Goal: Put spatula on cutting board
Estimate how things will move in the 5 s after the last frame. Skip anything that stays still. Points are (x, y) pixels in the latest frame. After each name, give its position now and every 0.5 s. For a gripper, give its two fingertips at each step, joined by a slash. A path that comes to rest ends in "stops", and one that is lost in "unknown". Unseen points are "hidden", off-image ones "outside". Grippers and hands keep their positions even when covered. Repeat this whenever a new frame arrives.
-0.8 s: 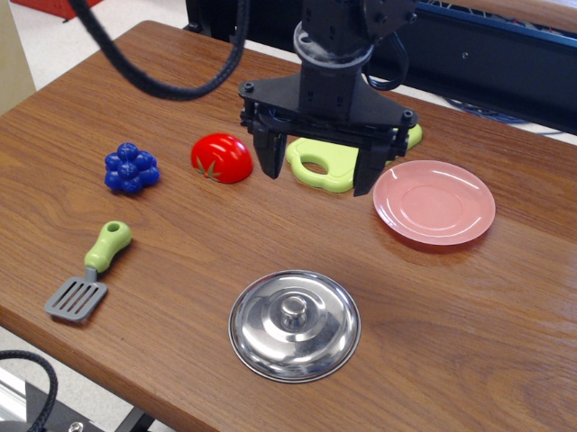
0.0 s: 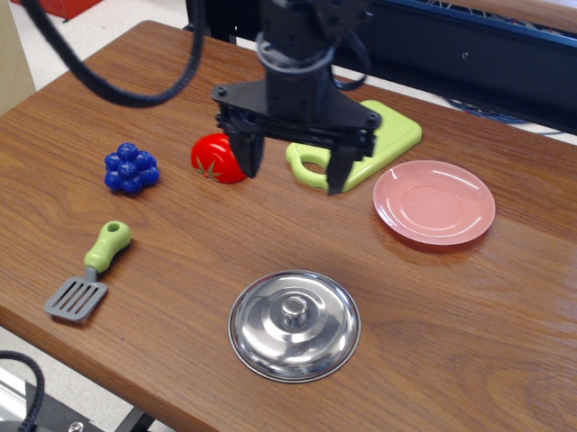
green-handled grey spatula: (89, 273) (89, 273) (89, 273) (89, 273) (89, 273) (89, 273) (111, 253) (187, 198) (273, 163) (322, 148) (344, 145)
black robot gripper: (251, 176)/(335, 193) (178, 185)/(257, 203) (105, 194)/(178, 212) (79, 212)/(148, 233) (82, 231)/(149, 253) (85, 241)/(145, 259) (118, 224)/(157, 233) (186, 171)/(226, 179) (261, 141)/(300, 145) (305, 128)/(340, 129) (323, 125)/(366, 126)

